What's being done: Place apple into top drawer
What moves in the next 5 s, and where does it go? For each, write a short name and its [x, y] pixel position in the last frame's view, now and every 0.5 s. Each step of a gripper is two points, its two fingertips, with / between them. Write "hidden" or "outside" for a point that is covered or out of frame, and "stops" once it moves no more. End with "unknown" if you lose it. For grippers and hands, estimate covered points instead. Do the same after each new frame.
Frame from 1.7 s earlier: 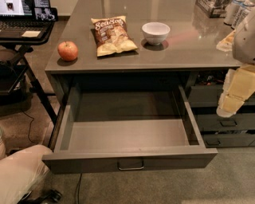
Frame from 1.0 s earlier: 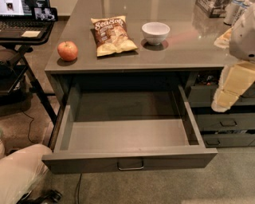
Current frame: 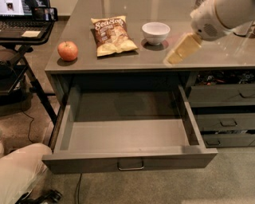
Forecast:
robot gripper: [168, 63]/[192, 15] [161, 59]/[186, 12] [155, 55]/[180, 10] [130, 56]/[155, 16] [111, 56]/[129, 17] [97, 55]/[112, 16] [92, 57]/[108, 20] [79, 61]/[97, 30] [69, 62]/[88, 36] [61, 63]/[80, 40] [58, 61]/[75, 41]

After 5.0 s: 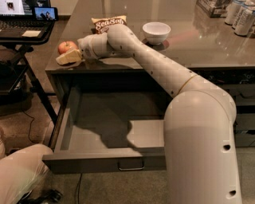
red apple: [68, 51] [70, 49] [72, 48] [73, 48] [72, 52] [70, 58] [69, 71] [74, 89] [82, 103] [89, 112] [92, 117]
robot gripper: [58, 61]/[75, 41] [61, 56]/[71, 42] [64, 54]/[71, 40] [65, 55]/[72, 40] [64, 59]/[72, 44] [62, 66]/[70, 49] [62, 81]/[69, 62] [67, 98]/[73, 80] [76, 112]/[81, 95] [83, 121]/[88, 105] [87, 126]/[91, 109]

